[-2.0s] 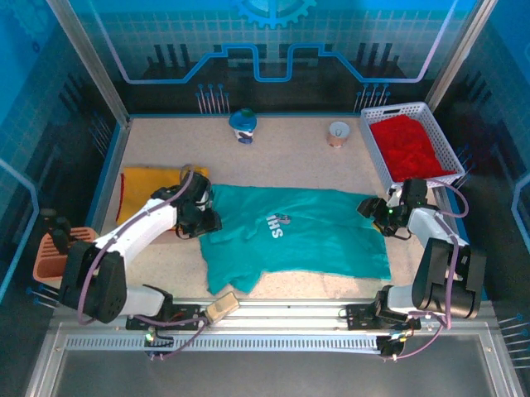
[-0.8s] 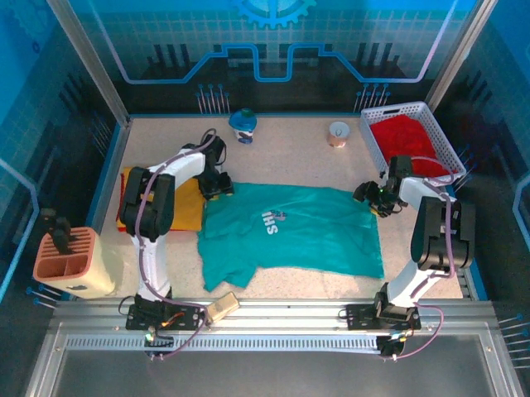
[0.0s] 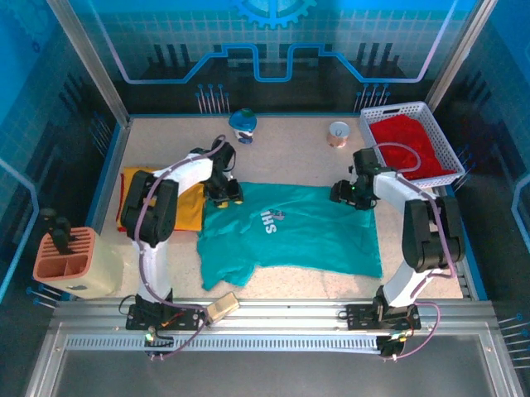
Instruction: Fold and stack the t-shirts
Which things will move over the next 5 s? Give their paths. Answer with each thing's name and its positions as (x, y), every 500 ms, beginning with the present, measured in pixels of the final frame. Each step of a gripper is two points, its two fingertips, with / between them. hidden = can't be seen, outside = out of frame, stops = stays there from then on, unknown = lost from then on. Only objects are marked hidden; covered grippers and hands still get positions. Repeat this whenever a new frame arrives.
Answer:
teal t-shirt: (282, 230) (283, 226) (277, 223) (277, 222) (278, 221) (282, 217) (286, 214) stops
robot's left gripper: (228, 206)/(238, 203) (240, 196)/(251, 195) (270, 179)/(280, 178) (287, 180)/(297, 179) (251, 177)/(260, 175) (240, 195)/(249, 192) (232, 191)/(246, 187) (208, 243)/(222, 239) (202, 273)/(216, 266) (205, 275)/(216, 269) (206, 274)/(210, 273)
robot's right gripper: (334, 199)/(351, 204) (321, 216)/(339, 218) (292, 243)/(312, 244) (284, 250)/(305, 253) (312, 218)/(332, 224) (332, 189)/(351, 196) (335, 181)/(362, 188) (368, 220)/(386, 234) (369, 238)/(381, 253) stops

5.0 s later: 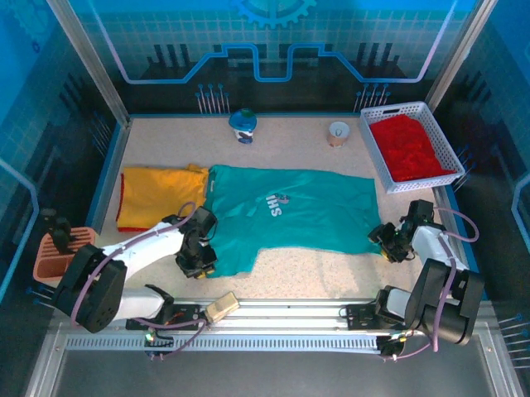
teal t-shirt: (287, 214) (286, 214) (286, 214) (287, 215) (288, 211) (289, 205) (289, 202) (290, 198) stops
robot's left gripper: (206, 274)/(210, 273) (207, 274)/(209, 273) (208, 273)/(209, 273) (209, 273)/(210, 273) (218, 267)/(218, 267) (221, 230)/(222, 230) (219, 193)/(219, 193) (221, 180)/(221, 180) (219, 171)/(228, 165) (228, 202)/(239, 194) (239, 208)/(250, 199)
robot's right gripper: (371, 239)/(381, 251) (370, 236)/(383, 251) (374, 245)/(383, 258) (376, 256)/(380, 261) (378, 257)/(379, 257) (378, 228)/(378, 228) (377, 215)/(377, 215) (374, 206)/(375, 209) (365, 195)/(372, 208) (352, 192)/(369, 211) (351, 199)/(368, 218)

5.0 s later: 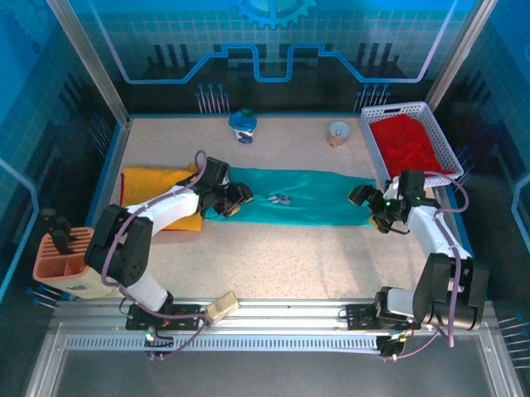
teal t-shirt: (291, 197) (291, 197) (291, 197) (291, 196) (291, 194) (291, 194) (291, 194) (294, 199) (300, 216) (301, 226) (301, 227)
robot's left gripper: (239, 207)/(250, 198) (246, 191)/(257, 183) (252, 172)/(263, 166) (244, 189)/(252, 185) (252, 179)/(259, 176) (240, 191)/(251, 188) (236, 199)/(248, 197) (246, 191)/(257, 190) (279, 186)/(289, 186) (271, 171)/(283, 171) (235, 200)/(249, 199)
robot's right gripper: (351, 199)/(368, 218) (350, 204)/(366, 224) (351, 204)/(368, 223) (350, 206)/(367, 225) (351, 202)/(368, 221) (351, 179)/(366, 188) (333, 195)/(345, 198) (319, 209)/(334, 211) (288, 253)/(305, 255) (289, 206)/(317, 211) (286, 187)/(309, 186)

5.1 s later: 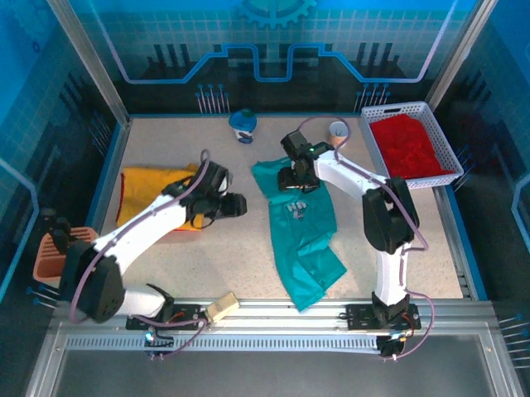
teal t-shirt: (301, 227) (303, 215) (304, 203) (305, 200) (305, 200) (305, 200) (302, 203) (298, 208) stops
robot's left gripper: (229, 211)/(243, 208) (220, 230)/(235, 225) (241, 244)/(256, 241) (256, 260)/(271, 258) (277, 261)/(291, 259) (286, 265)/(294, 264) (274, 271)/(275, 271) (263, 276)/(271, 275) (265, 277)/(272, 275) (272, 271)/(280, 270) (275, 272)/(276, 272)
robot's right gripper: (285, 187)/(306, 185) (284, 172)/(301, 172) (291, 144)/(307, 150) (288, 144)/(311, 152) (311, 181)/(334, 187) (339, 238)/(354, 244) (333, 260)/(346, 265) (322, 274)/(335, 280) (322, 274)/(331, 278) (322, 274)/(329, 277) (323, 272)/(324, 272)

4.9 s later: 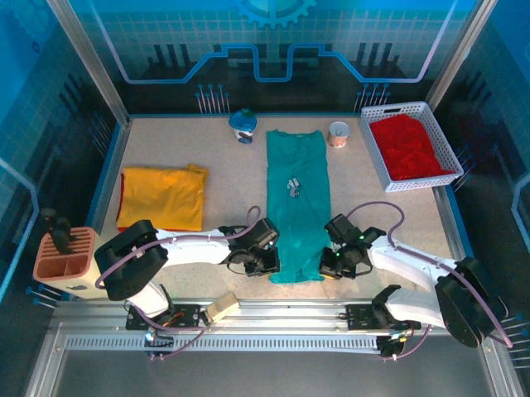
teal t-shirt: (298, 208) (297, 205) (296, 192) (296, 183) (295, 181) (295, 181) (295, 181) (295, 181) (295, 181) (295, 181) (293, 186)
robot's left gripper: (275, 271)/(277, 271) (275, 278)/(275, 278) (280, 221)/(281, 221) (274, 198)/(274, 198) (268, 190)/(277, 185) (255, 177)/(264, 172) (255, 230)/(268, 227) (260, 225)/(272, 221) (267, 218)/(275, 215) (270, 216)/(273, 215) (266, 220)/(266, 220)
robot's right gripper: (323, 274)/(324, 274) (331, 273)/(331, 273) (324, 216)/(325, 216) (321, 184)/(321, 184) (312, 177)/(317, 179) (311, 173)/(328, 182) (317, 213)/(337, 222) (316, 217)/(334, 226) (309, 215)/(324, 221) (312, 215)/(322, 219) (320, 224)/(321, 224)

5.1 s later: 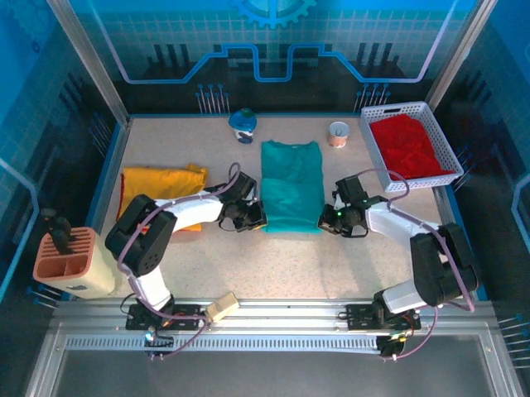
teal t-shirt: (292, 188) (290, 213) (288, 217) (286, 213) (286, 203) (287, 199) (288, 192) stops
robot's left gripper: (264, 224)/(264, 224) (264, 254)/(265, 254) (265, 262)/(265, 262) (257, 242)/(257, 242) (260, 216)/(260, 216) (260, 200)/(260, 200) (260, 186)/(260, 186) (259, 166)/(267, 158) (259, 179)/(267, 171) (268, 198)/(275, 191) (264, 211)/(268, 208)
robot's right gripper: (321, 226)/(321, 226) (328, 249)/(329, 249) (331, 255)/(332, 255) (321, 232)/(322, 233) (320, 208)/(320, 208) (317, 191)/(317, 192) (312, 179)/(313, 179) (310, 161)/(320, 171) (294, 170)/(309, 180) (287, 192)/(298, 201) (290, 198)/(301, 207)

